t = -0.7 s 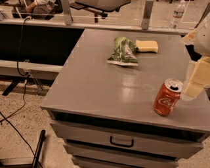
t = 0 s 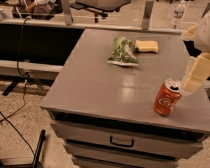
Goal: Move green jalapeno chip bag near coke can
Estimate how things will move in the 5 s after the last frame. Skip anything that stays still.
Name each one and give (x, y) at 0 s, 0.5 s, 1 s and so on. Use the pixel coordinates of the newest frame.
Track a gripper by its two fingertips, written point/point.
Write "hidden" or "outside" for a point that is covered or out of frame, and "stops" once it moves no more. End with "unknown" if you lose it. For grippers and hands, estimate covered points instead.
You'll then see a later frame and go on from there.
green jalapeno chip bag: (123, 52) (123, 52) (123, 52) (123, 52) (123, 52) (123, 52) (122, 52) (123, 52) (132, 48) (144, 44) (153, 45)
robot gripper with yellow fingers: (184, 93)/(181, 37) (173, 72)/(174, 22) (161, 51)/(166, 8) (148, 54)/(156, 16) (135, 57)/(145, 24) (123, 61)/(134, 33) (118, 61)/(125, 44) (120, 58)/(124, 50) (133, 54)/(135, 46) (148, 52)/(150, 43) (160, 55)/(161, 44)

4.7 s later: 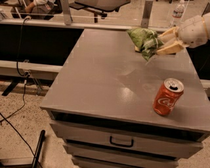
green jalapeno chip bag: (149, 43) (155, 47) (162, 50) (168, 52) (178, 52) (181, 63) (181, 71) (180, 77) (179, 78) (179, 83) (182, 83)
robot gripper with yellow fingers: (155, 53)/(156, 43) (163, 56)/(164, 44) (170, 59)/(171, 46) (178, 62)/(179, 48) (188, 64)/(189, 49) (194, 73)/(192, 58) (196, 79)/(193, 65) (195, 85)/(191, 71) (195, 86)/(191, 72) (195, 90)/(185, 70) (207, 99)/(180, 57)

